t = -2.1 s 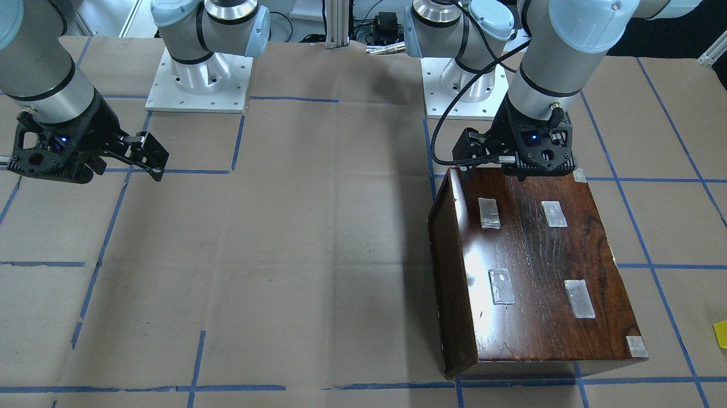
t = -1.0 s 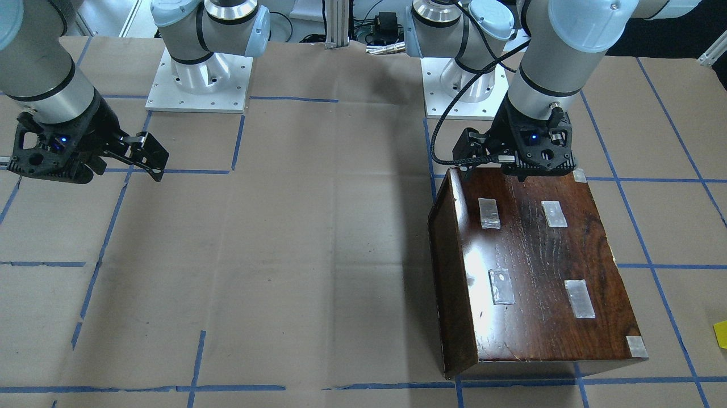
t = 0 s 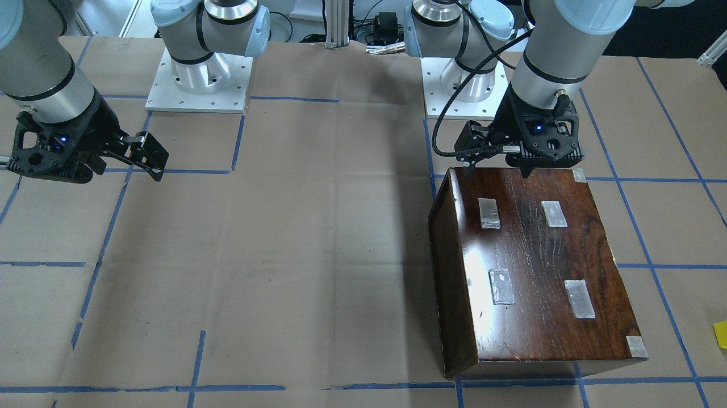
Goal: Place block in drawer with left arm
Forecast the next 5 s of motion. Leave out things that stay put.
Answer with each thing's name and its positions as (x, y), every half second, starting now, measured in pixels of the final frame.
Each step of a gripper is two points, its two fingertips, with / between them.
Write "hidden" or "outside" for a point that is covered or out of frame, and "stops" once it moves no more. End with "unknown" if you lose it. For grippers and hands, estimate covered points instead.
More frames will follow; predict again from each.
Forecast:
robot's left gripper: (519, 176)/(467, 176) (517, 168)/(466, 167) (524, 167)/(473, 167) (583, 174)/(532, 178) (642, 179)/(594, 185) (671, 196)/(626, 202) (672, 234)/(632, 233) (657, 257)/(622, 251) (649, 267)/(618, 261) (644, 270)/(614, 264) (637, 273)/(609, 267)

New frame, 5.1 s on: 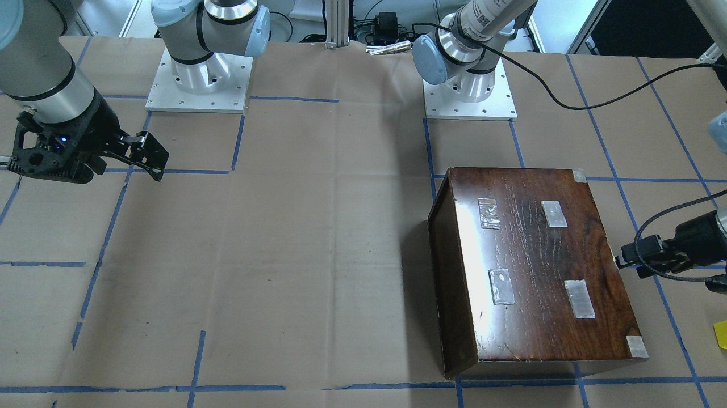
light wooden drawer: hidden hidden hidden hidden (563, 263) (576, 264) (588, 265) (601, 266) (609, 268) (621, 269) (628, 271)
robot's left gripper: (636, 273)/(608, 267) (633, 274)/(604, 268) (630, 276)/(602, 270) (629, 278)/(602, 271) (638, 277)/(608, 272) (654, 273)/(620, 268) (669, 270)/(636, 267) (682, 269)/(650, 265) (696, 269)/(663, 264) (707, 265)/(673, 261) (715, 267)/(680, 262)

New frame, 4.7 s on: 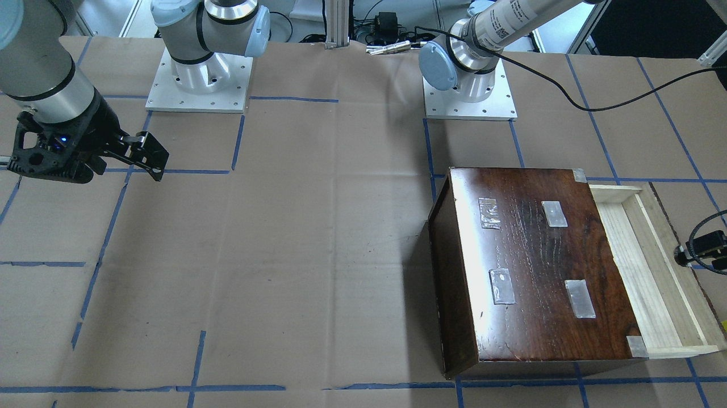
yellow block: (726, 334) hidden hidden hidden hidden hidden hidden hidden hidden (657, 248) (648, 251)
robot's left gripper: (709, 265)/(675, 261) (718, 268)/(683, 262) outside/(714, 271) outside outside/(720, 322) outside/(717, 337) outside/(716, 328) outside outside (699, 248)/(673, 245) (648, 250)/(625, 247)

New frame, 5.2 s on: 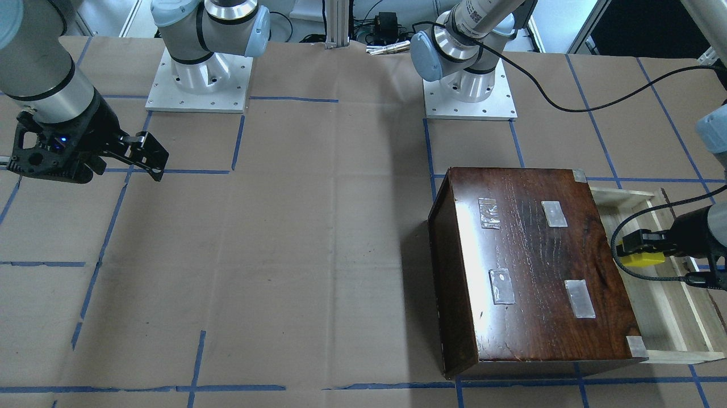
robot's left gripper: (642, 252)/(619, 250) (638, 257)/(616, 255) (639, 260)/(615, 257) (647, 262)/(618, 259) (691, 244)/(644, 240) (648, 203)/(596, 204) (573, 186)/(519, 188) (539, 175)/(488, 179) (530, 186)/(480, 188) (526, 194)/(475, 193) (529, 192)/(478, 192)

